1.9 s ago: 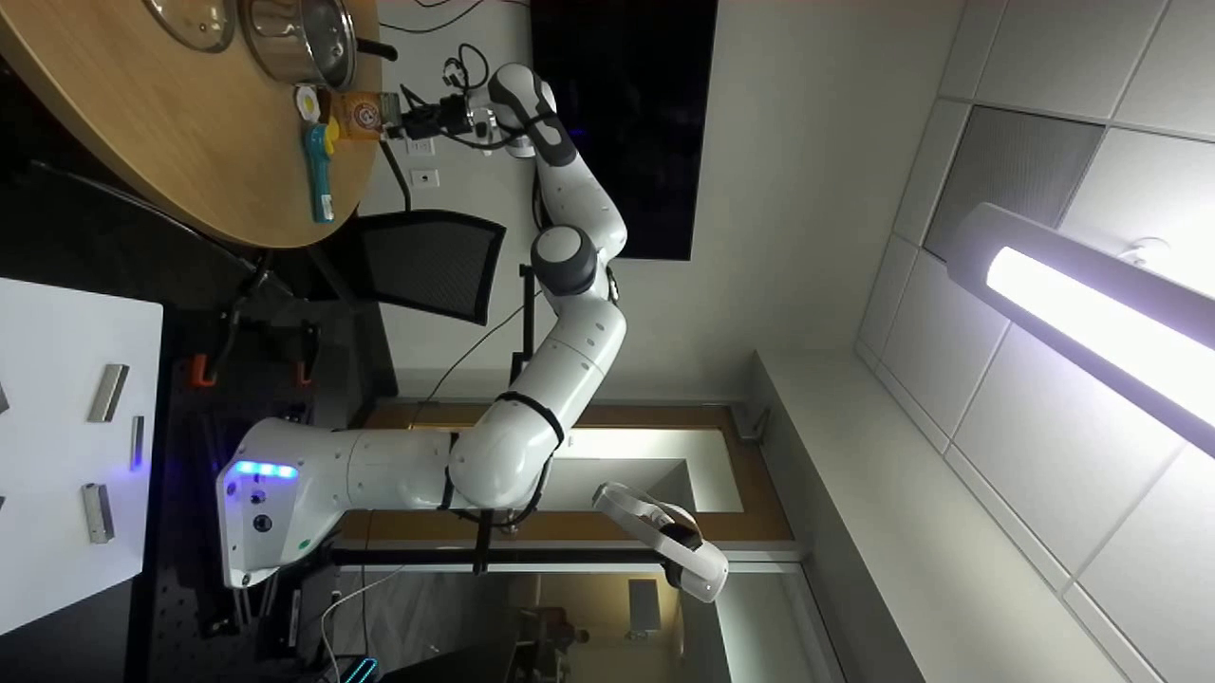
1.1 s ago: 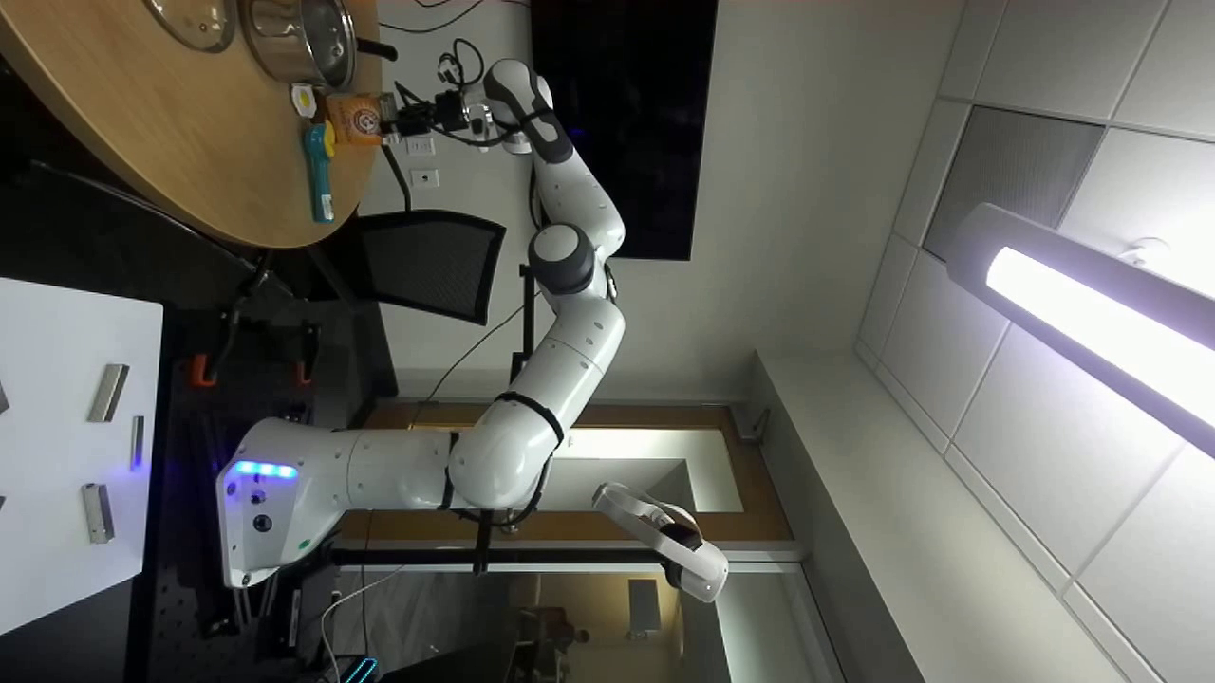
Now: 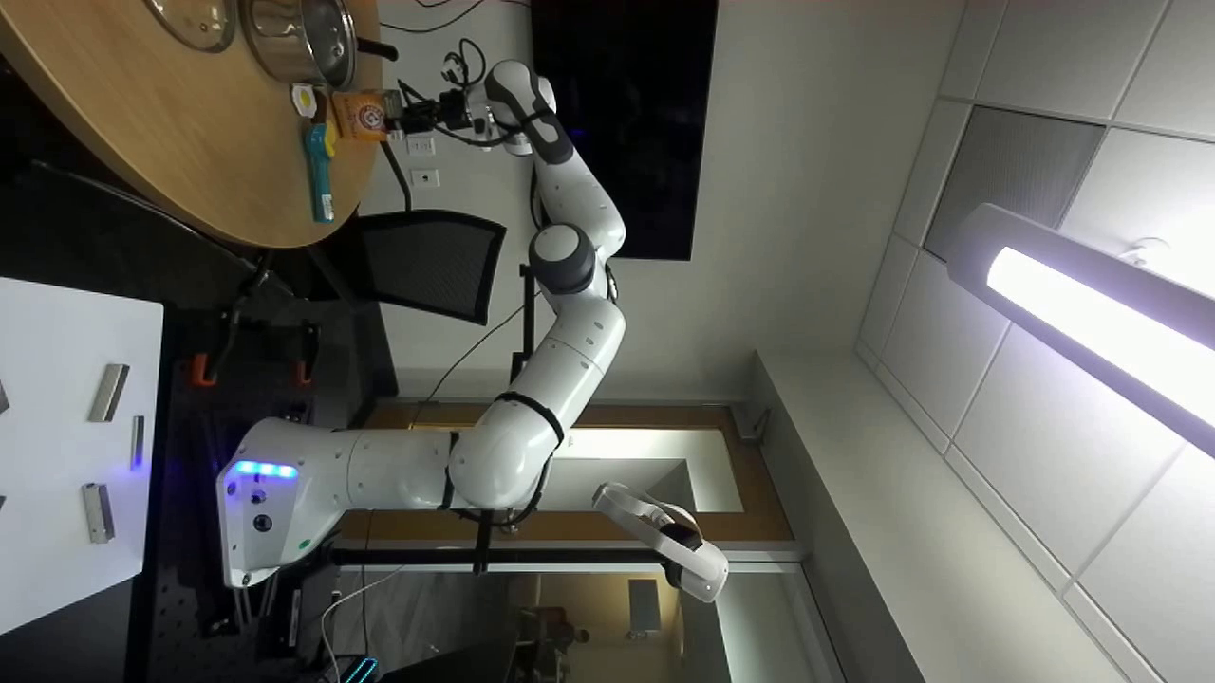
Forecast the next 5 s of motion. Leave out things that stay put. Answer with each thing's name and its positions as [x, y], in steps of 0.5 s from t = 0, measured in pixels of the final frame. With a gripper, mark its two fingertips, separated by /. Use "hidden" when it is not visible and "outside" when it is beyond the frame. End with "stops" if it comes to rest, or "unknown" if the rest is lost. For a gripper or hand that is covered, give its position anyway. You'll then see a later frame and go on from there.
orange baking soda box: [364, 116] [388, 120] [427, 131] [447, 137] [443, 127] [437, 114] [418, 72] [407, 68] [418, 66] hidden hidden
gripper: [385, 125]/[389, 118] [408, 128]/[412, 120] [446, 146]/[447, 136] [469, 151]/[470, 139] [475, 165]/[473, 148] [458, 127]/[458, 107] [442, 86]/[441, 62] [432, 84]/[429, 57] [446, 77]/[444, 49] [464, 71]/[463, 42] [464, 79]/[462, 50]

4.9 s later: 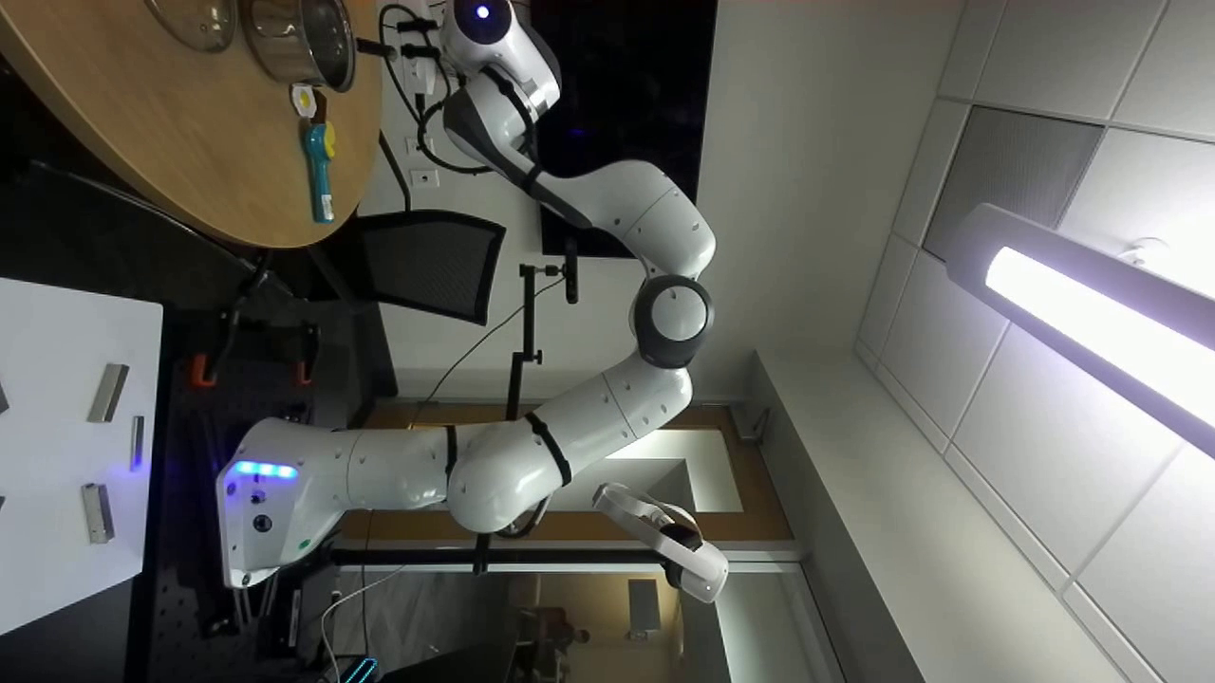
orange baking soda box: hidden hidden hidden hidden [368, 66] [399, 53] [411, 49] [454, 67] [509, 82] hidden hidden
gripper: [463, 77]/[461, 48] [464, 75]/[462, 47] [445, 85]/[444, 57] [414, 90]/[413, 62] [398, 87]/[397, 58] [424, 70]/[427, 43] [427, 66]/[431, 40] [473, 86]/[477, 62] [523, 96]/[524, 71] [554, 77]/[552, 50] [561, 70]/[558, 43]

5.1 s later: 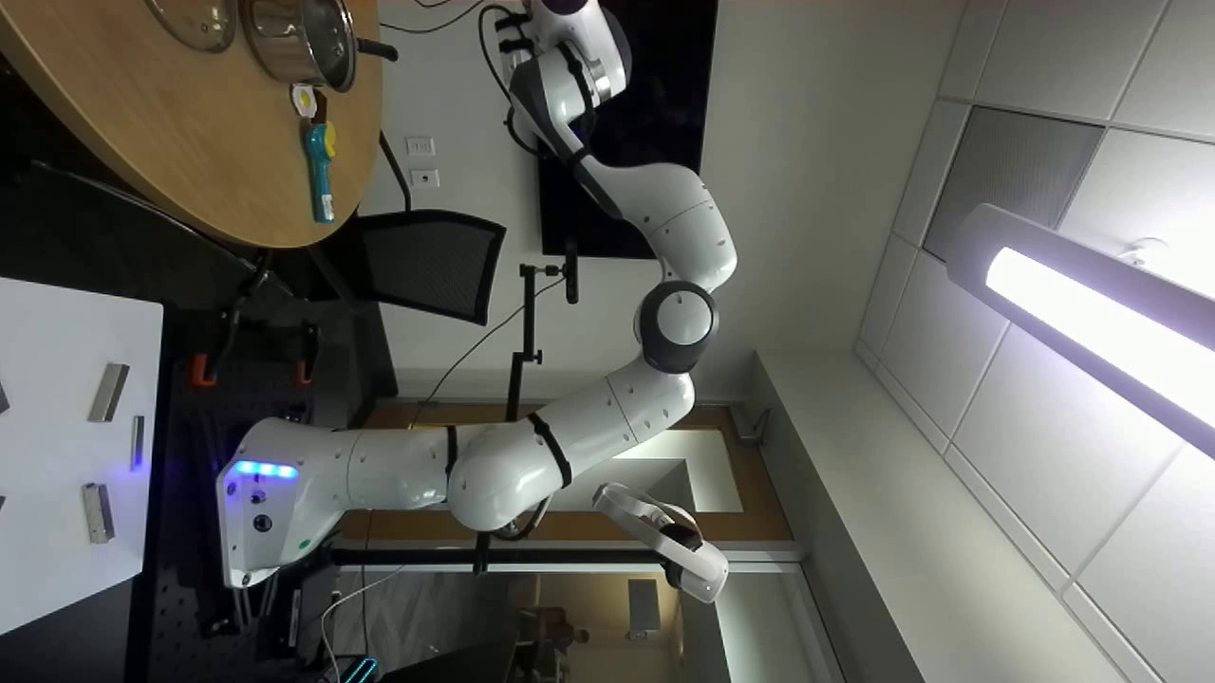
orange baking soda box: hidden [474, 74] [378, 82] [403, 105] [428, 129] [435, 143] [429, 149] [423, 156] [407, 162] [396, 167] [392, 177]
steel saucepan with black handle: [302, 38] [302, 38] [306, 40] [325, 58] [345, 76] stops
gripper: [559, 71]/[556, 44] [495, 86]/[489, 59] [404, 101]/[397, 74] [396, 123]/[394, 100] [438, 145]/[441, 127] [468, 157]/[472, 140] [462, 162]/[465, 145] [443, 168]/[444, 152] [423, 174]/[424, 158] [413, 180]/[412, 164] [409, 190]/[408, 174]

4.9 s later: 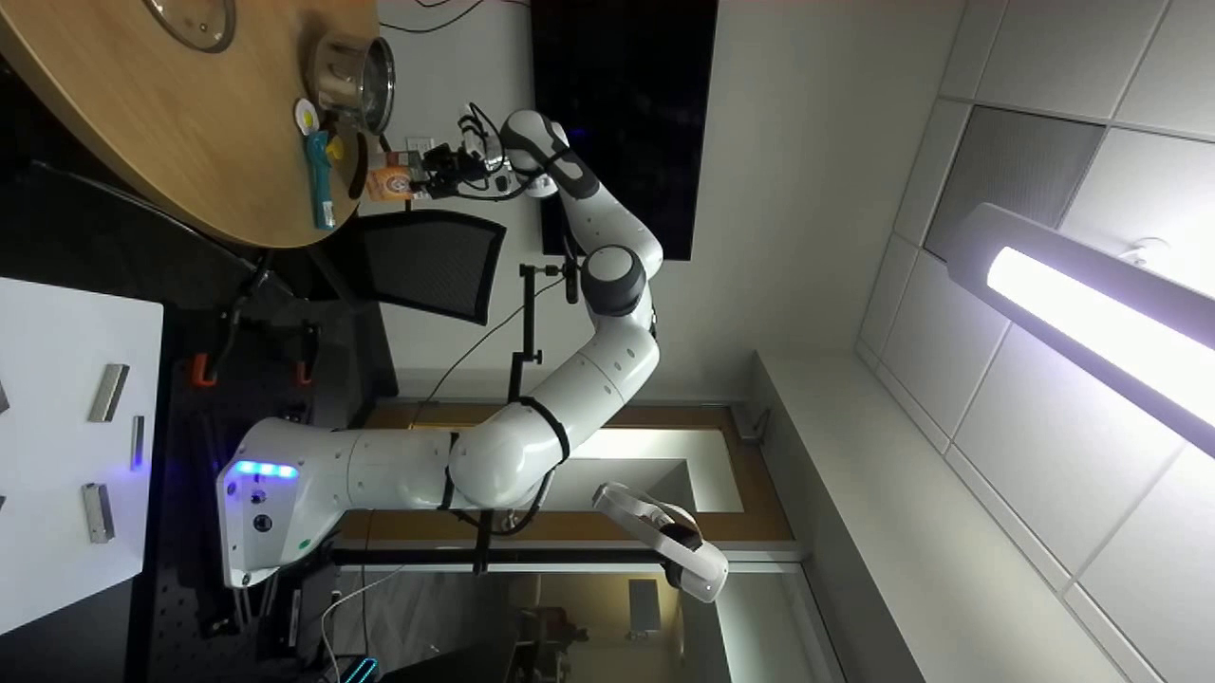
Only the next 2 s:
gripper: [410, 188]/[409, 173] [402, 194]/[399, 176] [404, 194]/[398, 166] [400, 180]/[396, 150] [417, 163]/[417, 133]

